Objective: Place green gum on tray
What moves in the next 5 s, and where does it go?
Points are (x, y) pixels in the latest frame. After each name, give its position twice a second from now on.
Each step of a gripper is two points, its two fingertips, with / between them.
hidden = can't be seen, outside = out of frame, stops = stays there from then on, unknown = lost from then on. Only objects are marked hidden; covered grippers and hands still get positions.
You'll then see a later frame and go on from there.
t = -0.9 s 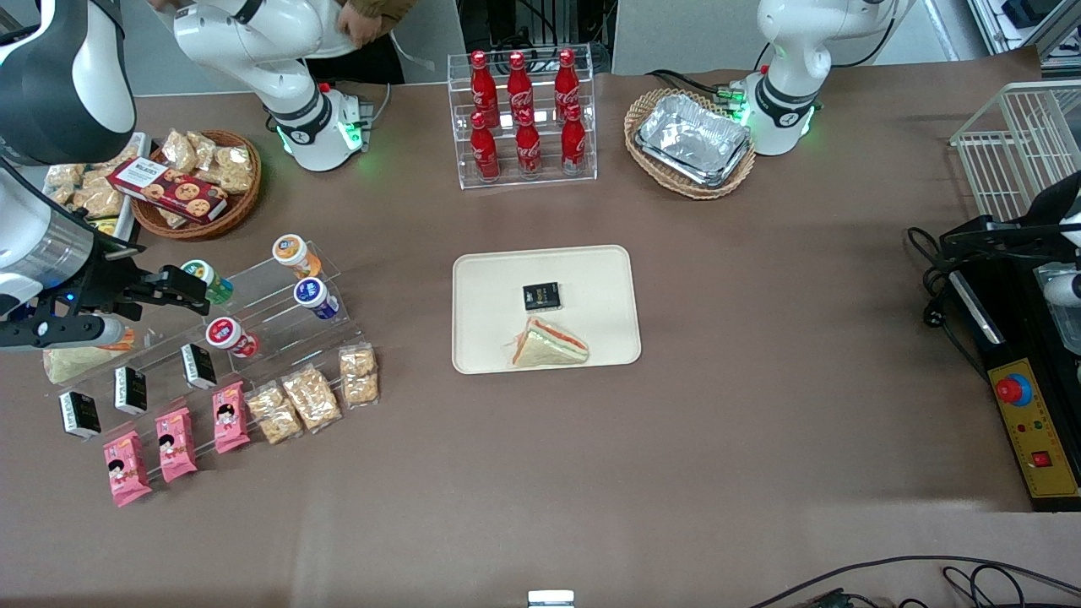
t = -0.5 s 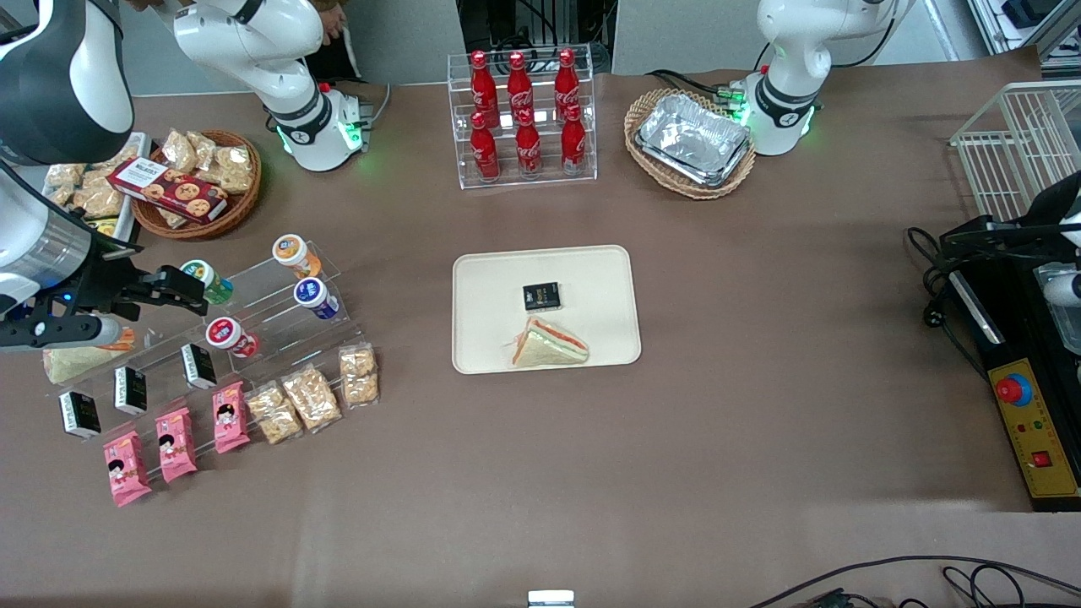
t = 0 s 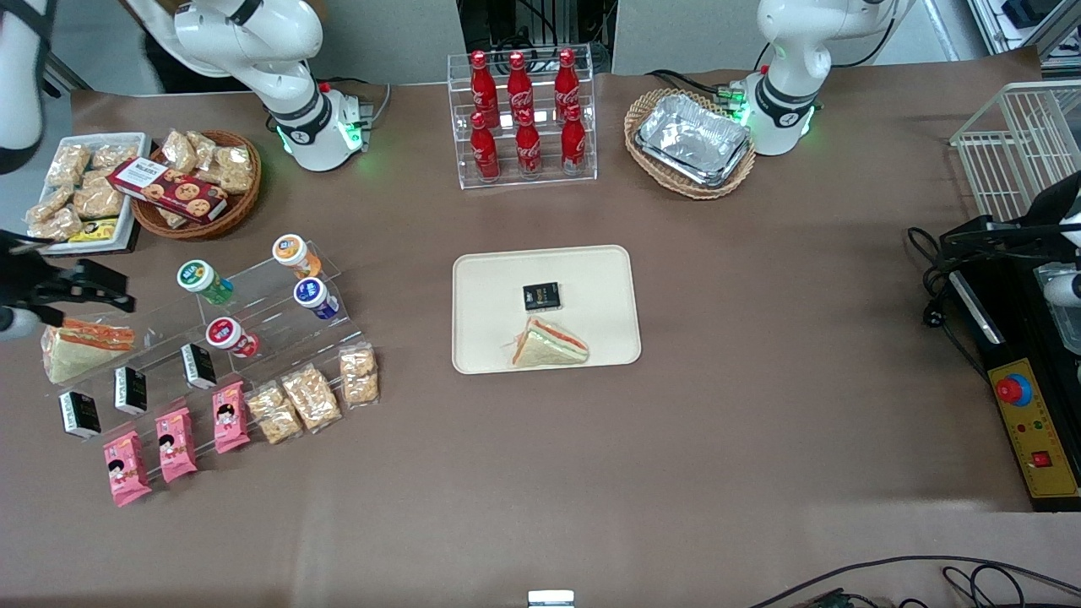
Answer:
green gum bottle with white lid: (204, 282) (204, 282) (204, 282) (204, 282) (200, 285) (194, 288) (180, 279) (162, 266) (199, 252) (324, 247) (394, 265)
gripper: (65, 320)/(129, 307) (53, 296)/(114, 279) (123, 274)/(177, 259) (161, 290)/(209, 278) (179, 290)/(221, 280) (185, 294)/(213, 287) (129, 287)/(161, 279) (82, 264)/(119, 256) (183, 253)/(219, 250) (305, 240)/(338, 243) (395, 266)/(426, 273)

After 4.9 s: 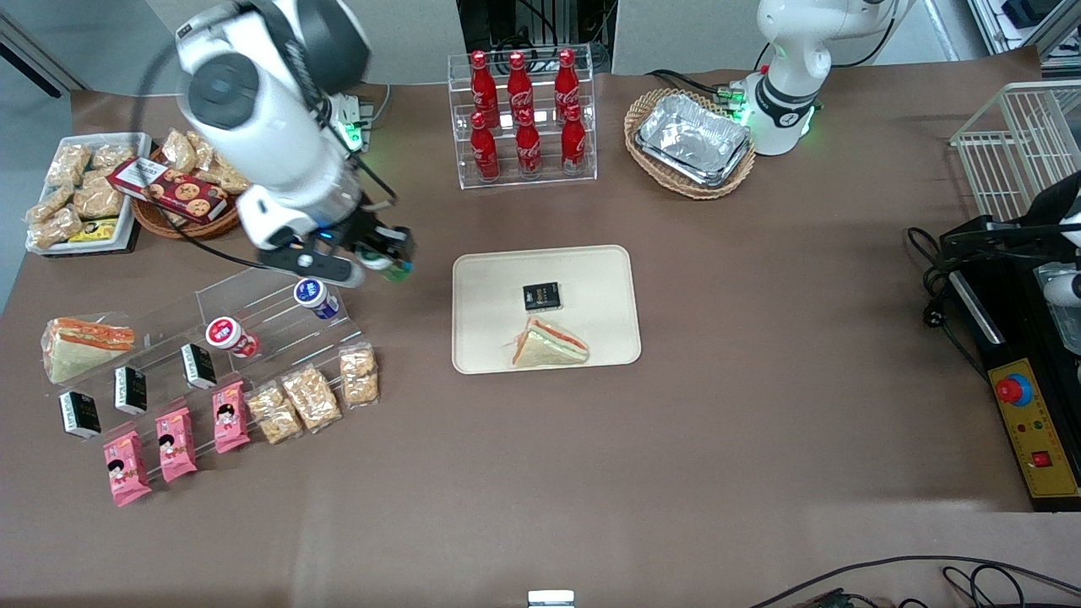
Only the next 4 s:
green gum bottle with white lid: (385, 262) (418, 276) (451, 289) (470, 297) stops
gripper: (371, 258)/(403, 264) (436, 285)/(462, 292) (455, 296)/(479, 304) (463, 297)/(487, 306) (455, 293)/(493, 308) (448, 300)/(487, 315) (411, 284)/(461, 296) (337, 271)/(396, 277) (188, 324)/(248, 322)

